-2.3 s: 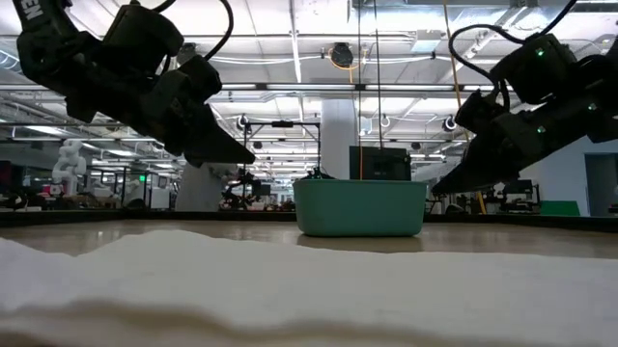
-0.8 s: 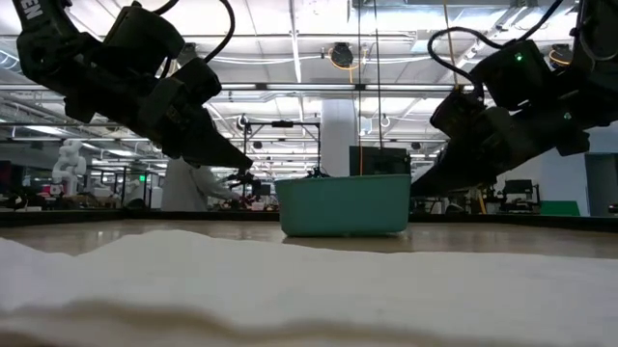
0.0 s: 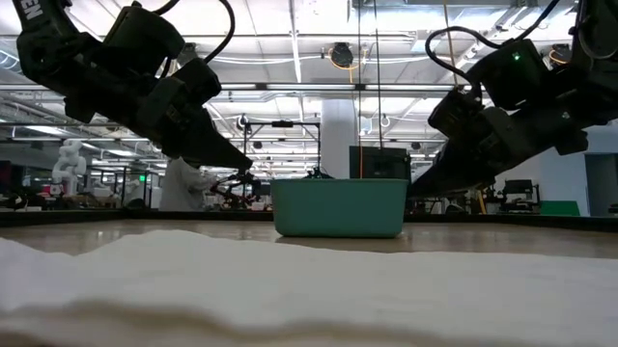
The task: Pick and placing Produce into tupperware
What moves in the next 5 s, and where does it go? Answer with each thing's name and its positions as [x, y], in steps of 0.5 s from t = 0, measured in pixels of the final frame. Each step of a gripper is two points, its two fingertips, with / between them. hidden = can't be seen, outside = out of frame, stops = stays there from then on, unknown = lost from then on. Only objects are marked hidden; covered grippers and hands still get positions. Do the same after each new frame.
robot's left gripper: [254, 163]/[254, 163] [253, 163]/[253, 163] [253, 163]/[253, 163] [253, 164]/[253, 164] [252, 154]/[252, 154] [209, 110]/[209, 110] [176, 95]/[176, 95] [163, 87]/[163, 87] [154, 91]/[154, 91] [145, 72]/[145, 72] [146, 69]/[146, 69]
robot's right gripper: [402, 200]/[402, 200] [398, 197]/[398, 197] [390, 191]/[390, 191] [393, 197]/[393, 197] [398, 192]/[398, 192] [425, 138]/[425, 138] [444, 119]/[444, 119] [463, 102]/[463, 102] [469, 105]/[469, 105] [468, 101]/[468, 101] [463, 102]/[463, 102]

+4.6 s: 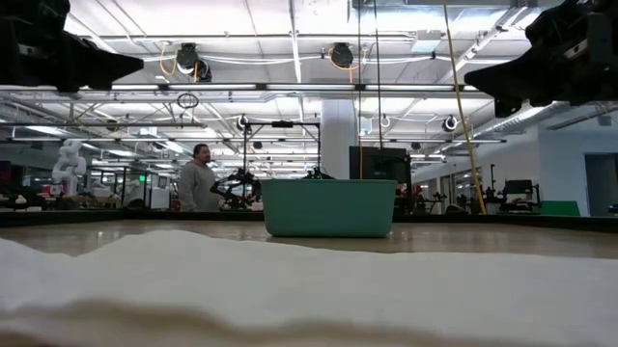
robot's left gripper: [141, 64]/[141, 64] [148, 71]/[148, 71] [154, 90]/[154, 90] stops

